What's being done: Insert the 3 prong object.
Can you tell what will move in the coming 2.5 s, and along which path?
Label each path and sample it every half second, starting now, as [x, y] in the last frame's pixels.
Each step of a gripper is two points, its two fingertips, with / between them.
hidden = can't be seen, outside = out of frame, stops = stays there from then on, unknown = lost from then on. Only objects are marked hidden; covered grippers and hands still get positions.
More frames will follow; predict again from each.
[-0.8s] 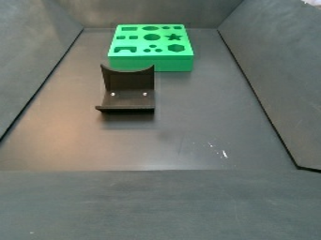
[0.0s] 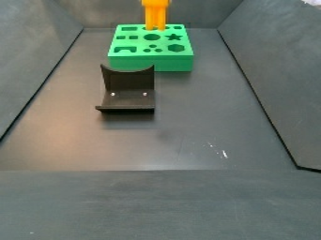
orange three-prong object: [155, 7] [152, 21] [147, 28] [151, 30] [150, 41] [150, 46]
robot gripper: [140, 2]/[171, 3] [137, 19]/[167, 20] [132, 27]/[161, 26] [137, 30]/[166, 29] [137, 41]/[164, 40] [137, 46]/[164, 45]

